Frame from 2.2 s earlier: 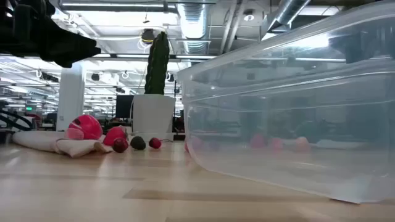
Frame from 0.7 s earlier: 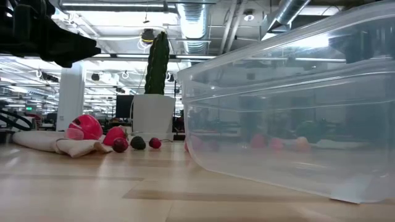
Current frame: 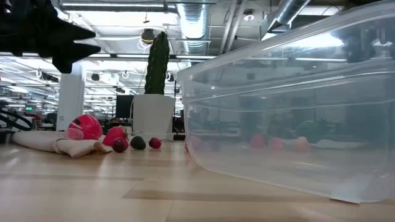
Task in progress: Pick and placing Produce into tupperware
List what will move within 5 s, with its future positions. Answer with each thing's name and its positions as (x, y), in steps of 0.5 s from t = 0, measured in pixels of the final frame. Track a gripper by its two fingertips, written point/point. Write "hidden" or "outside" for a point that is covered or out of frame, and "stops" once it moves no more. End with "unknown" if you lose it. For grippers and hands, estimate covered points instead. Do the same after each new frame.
orange-pink peach: (302, 145) (302, 145) (302, 145) (302, 145) (302, 145) (302, 145) (302, 145) (302, 145) (302, 145) (301, 145) (293, 132)
robot's left gripper: (101, 47)/(96, 35) (100, 39)/(96, 23) (99, 30)/(95, 14) (100, 37)/(98, 24) (100, 42)/(99, 29) (100, 45)/(99, 32) stops
robot's right gripper: (347, 4)/(326, 34) (329, 13)/(318, 39) (324, 20)/(315, 43) (316, 19)/(314, 39) (299, 70)/(306, 77) (299, 113)/(308, 111) (293, 135)/(302, 130) (297, 151)/(305, 144) (302, 157)/(308, 152) (297, 154)/(300, 152) (287, 145)/(290, 143)

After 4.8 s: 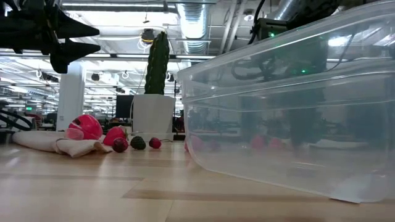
orange-pink peach: (301, 144) (283, 113) (266, 61) (266, 55) (263, 139) (226, 154) stops
small pink fruit: (276, 144) (276, 144) (276, 144) (276, 144) (276, 144) (276, 144) (276, 144) (276, 144) (276, 144) (271, 144) (259, 143)
robot's right gripper: (295, 152)/(298, 150) (275, 120)/(277, 120) (266, 71)/(266, 76) (273, 60)/(272, 69) (266, 75)/(266, 90) (263, 63)/(264, 76) (268, 86)/(272, 88) (271, 118)/(276, 117) (272, 131)/(278, 132) (270, 136)/(276, 138) (274, 151)/(279, 152)

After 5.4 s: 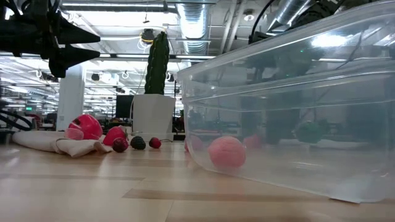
orange-pink peach: (227, 154) (227, 154) (227, 154) (227, 154) (227, 154) (227, 154) (227, 154) (227, 154) (227, 154) (225, 154) (213, 153)
red strawberry: (257, 141) (257, 141) (257, 141) (257, 141) (257, 141) (256, 141) (253, 135) (247, 114) (256, 91) (263, 75) (254, 110)
robot's left gripper: (100, 53)/(100, 41) (100, 54)/(100, 42) (100, 56)/(100, 44) (100, 56)/(100, 44) (100, 56)/(100, 44) (100, 57)/(100, 45) (100, 57)/(100, 45) (100, 57)/(100, 45) (100, 57)/(100, 45) (100, 58)/(100, 46) (99, 60)/(100, 49)
robot's right gripper: (268, 148)/(273, 149) (265, 139)/(270, 139) (266, 139)/(270, 139) (267, 141)/(270, 140) (266, 144)/(269, 144) (267, 144)/(268, 144) (260, 134)/(260, 134) (257, 113)/(257, 113) (265, 69)/(265, 69) (293, 93)/(293, 93) (285, 81)/(282, 86)

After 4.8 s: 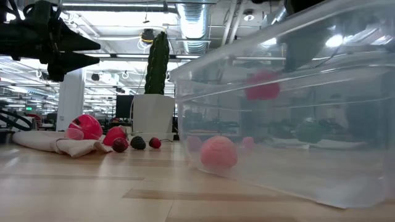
orange-pink peach: (218, 154) (205, 152) stops
red strawberry: (263, 85) (240, 147) (244, 148) stops
robot's left gripper: (99, 60)/(100, 48) (99, 60)/(100, 49) (100, 56)/(100, 44) (102, 62)/(102, 53) (116, 72)/(117, 64) (126, 79)/(130, 74) (133, 91)/(137, 85) (146, 112)/(151, 109) (139, 126)/(143, 123) (135, 130)/(138, 128) (133, 142)/(135, 142)
robot's right gripper: (288, 87)/(287, 89) (275, 53)/(271, 63) outside outside outside (339, 29)/(327, 40) (316, 53)/(308, 59) (307, 68)/(301, 73) (312, 66)/(305, 71) stops

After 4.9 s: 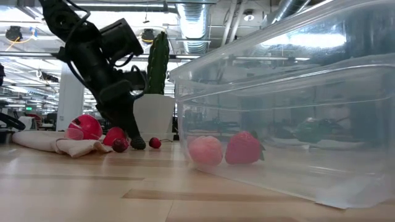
red strawberry: (115, 137) (114, 137) (126, 133) (154, 98) (182, 63) (214, 35) (234, 61) (255, 148) (244, 146) stops
robot's left gripper: (135, 139)/(137, 139) (137, 138)/(138, 138) (149, 130)/(149, 130) (180, 86)/(180, 86) (201, 22)/(201, 22) (252, 24)/(252, 24) (260, 28)/(261, 23) (266, 20)/(268, 1) (208, 10)/outside (139, 56)/(138, 50) (128, 100)/(131, 96)
robot's right gripper: (312, 66)/(305, 71) (312, 66)/(305, 72) (312, 66)/(305, 72) (312, 66)/(305, 72) (312, 66)/(305, 72) (312, 69)/(305, 74) (313, 71)/(306, 77) (319, 51)/(309, 58) (327, 45)/(315, 53) (327, 45)/(314, 53) (327, 49)/(314, 57)

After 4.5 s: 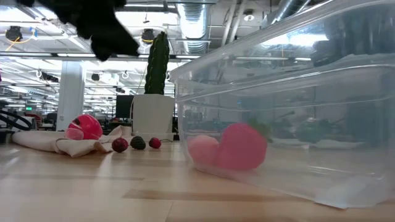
dark red cherry: (120, 145) (120, 145) (120, 145) (120, 145) (120, 145) (120, 145) (120, 145) (122, 145) (126, 142) (148, 117) (191, 64)
robot's left gripper: (139, 56)/(138, 50) (128, 100)/(131, 96) (129, 120)/(135, 112) (121, 116)/(127, 107) (125, 136)/(132, 132) (120, 142)/(127, 142) (115, 144)/(121, 145) (117, 146)/(123, 148) (125, 147)/(127, 148) (143, 129)/(145, 129) (199, 62)/(201, 59)
robot's right gripper: (327, 45)/(314, 53) (327, 49)/(314, 57) (327, 51)/(314, 59) stops

